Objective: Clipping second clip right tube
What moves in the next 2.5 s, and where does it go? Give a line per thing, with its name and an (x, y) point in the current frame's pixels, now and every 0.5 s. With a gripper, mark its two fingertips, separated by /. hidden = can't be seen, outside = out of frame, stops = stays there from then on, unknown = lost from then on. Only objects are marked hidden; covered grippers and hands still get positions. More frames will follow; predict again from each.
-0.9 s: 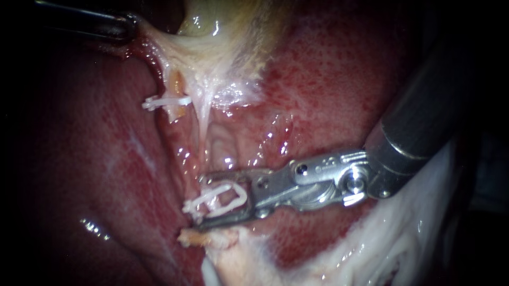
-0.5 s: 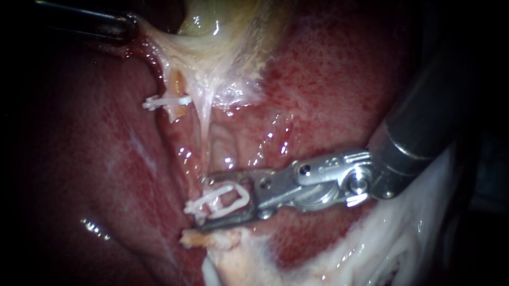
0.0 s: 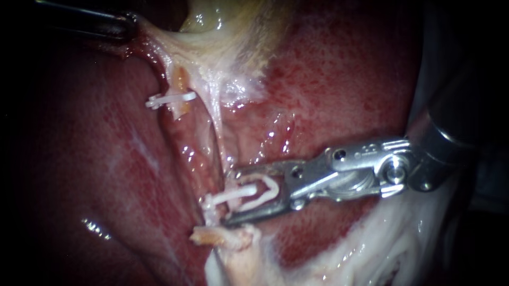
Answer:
white V-shaped surgical clip: (254, 191) (261, 180) (246, 178) (237, 180) (229, 184) (224, 186)
closed white surgical clip: (229, 195) (226, 195) (225, 196) (221, 207) (216, 221) (212, 229)
right gripper: (233, 172)/(217, 223) (239, 161)/(230, 205) (231, 160)/(215, 200) (217, 165)/(206, 203) (201, 172)/(198, 207) (192, 176)/(193, 210)

